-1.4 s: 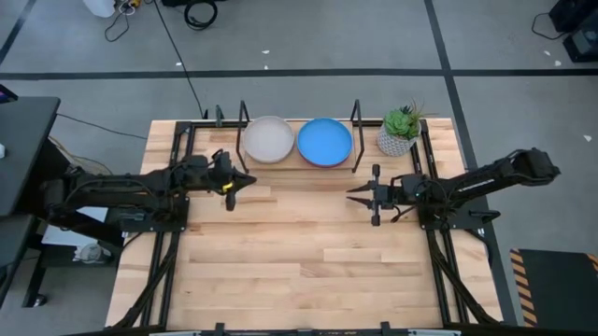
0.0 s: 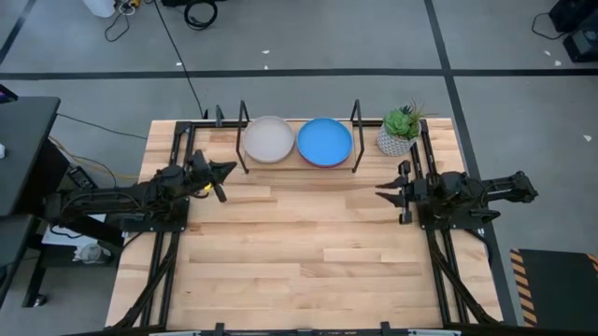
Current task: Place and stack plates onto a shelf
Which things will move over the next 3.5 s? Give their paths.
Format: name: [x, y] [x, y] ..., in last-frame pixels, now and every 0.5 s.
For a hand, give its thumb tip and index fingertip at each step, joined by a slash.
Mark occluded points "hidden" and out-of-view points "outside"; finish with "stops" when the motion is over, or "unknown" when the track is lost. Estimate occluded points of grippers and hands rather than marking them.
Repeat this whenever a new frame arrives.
human hand: outside outside outside outside outside [4, 292]/[7, 299] [12, 282]/[12, 291] [14, 281]/[12, 292]

